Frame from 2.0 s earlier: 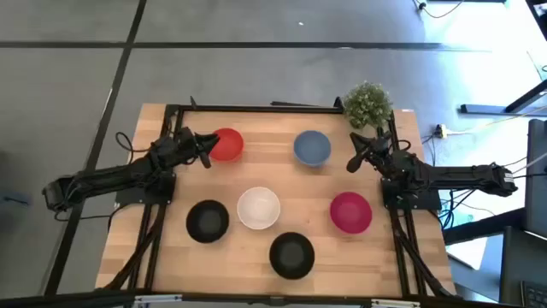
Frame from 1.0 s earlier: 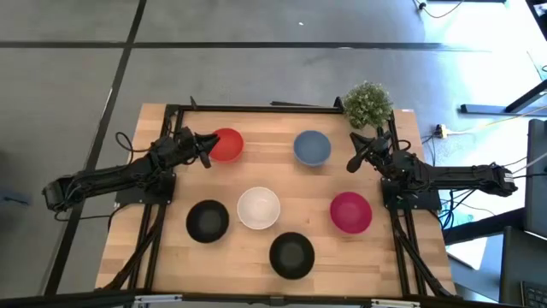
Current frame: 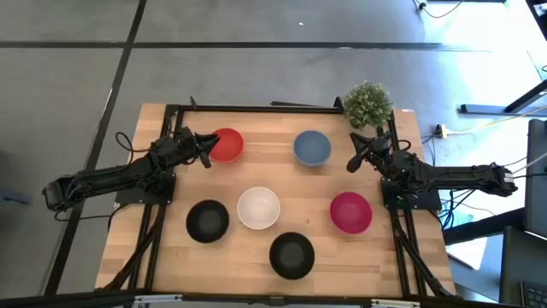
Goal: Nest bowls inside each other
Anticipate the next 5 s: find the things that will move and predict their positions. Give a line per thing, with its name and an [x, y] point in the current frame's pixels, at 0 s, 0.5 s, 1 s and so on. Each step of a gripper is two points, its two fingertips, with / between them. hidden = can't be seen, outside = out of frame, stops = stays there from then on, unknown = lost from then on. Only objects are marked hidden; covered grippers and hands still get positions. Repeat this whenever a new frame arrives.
robot's left gripper: [217, 135]/[219, 138] [217, 135]/[219, 138] [217, 135]/[219, 138] [217, 135]/[219, 138] [217, 135]/[219, 138] [217, 135]/[219, 138] [219, 131]/[220, 134] [217, 130]/[220, 134] [216, 128]/[221, 133] [207, 128]/[213, 131] [209, 134]/[214, 137]

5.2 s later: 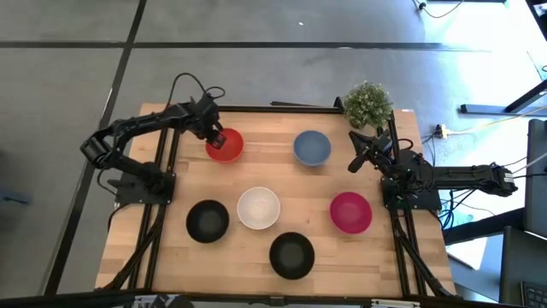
red bowl: [225, 145] [226, 146] [230, 145] [240, 160] [253, 189] [260, 200] stops
robot's left gripper: [212, 136]/[217, 139] [213, 138]/[215, 139] [219, 140]/[219, 140] [237, 145]/[237, 145] [247, 177]/[247, 177] [256, 184]/[256, 184] [248, 185]/[249, 185] [249, 182]/[252, 185] [248, 177]/[252, 182] [256, 167]/[259, 172] [232, 123]/[236, 128]

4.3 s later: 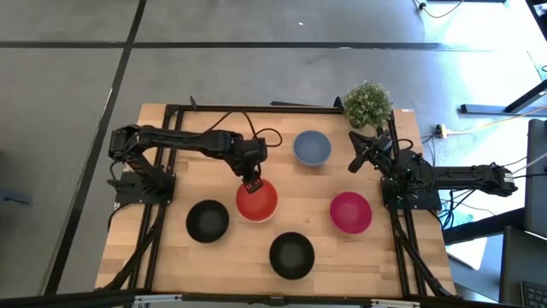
robot's left gripper: [253, 175]/[256, 180] [244, 140]/[247, 145] [221, 110]/[226, 115] [223, 120]/[227, 124] [222, 119]/[226, 123] [221, 119]/[226, 123] [221, 119]/[226, 123] [220, 121]/[224, 126] stops
robot's right gripper: [349, 133]/[350, 132] [349, 134]/[350, 133] [341, 141]/[342, 140] [338, 146]/[340, 143] [324, 156]/[330, 145] [314, 173]/[318, 162] [312, 172]/[315, 162] [309, 171]/[312, 162] [308, 167]/[309, 164] stops

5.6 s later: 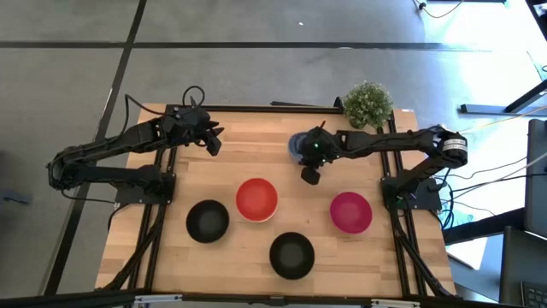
blue bowl: [307, 149] [290, 159] [272, 181] [254, 195] [255, 198] [255, 196] [256, 193] stops
robot's right gripper: [299, 163]/[299, 163] [288, 181]/[288, 181] [268, 201]/[268, 201] [251, 215]/[251, 215] [249, 218]/[249, 213] [252, 216]/[253, 204] [252, 212]/[252, 211] [256, 212]/[256, 211] [257, 216]/[257, 207] [285, 207]/[287, 198] [312, 201]/[314, 191]

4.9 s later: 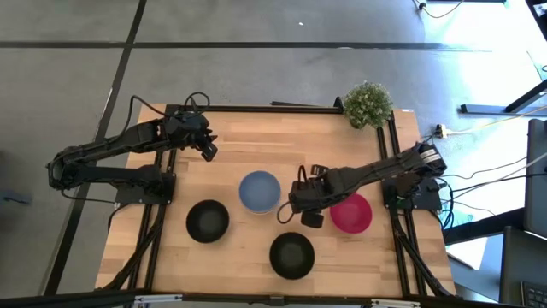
robot's right gripper: [307, 202]/[309, 192] [324, 199]/[327, 190] [337, 193]/[340, 184] [338, 192]/[342, 183] [345, 196]/[349, 183] [350, 201]/[354, 189] [350, 196]/[354, 184] [352, 199]/[355, 187] [352, 193]/[353, 189] [349, 205]/[350, 202] [340, 194]/[340, 194]

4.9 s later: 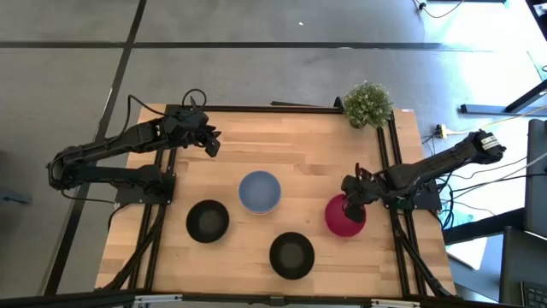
magenta bowl: [345, 215] [323, 202] [296, 195] [273, 193] [265, 191] [260, 190] [258, 191] [259, 197] stops
robot's right gripper: [344, 198]/[344, 198] [326, 181]/[327, 181] [288, 177]/[288, 177] [262, 177]/[262, 177] [257, 175]/[257, 174] [252, 171]/[252, 166] [253, 172]/[253, 172] [255, 179]/[255, 178] [250, 182]/[249, 175] [269, 205]/[267, 194] [279, 225]/[278, 215]

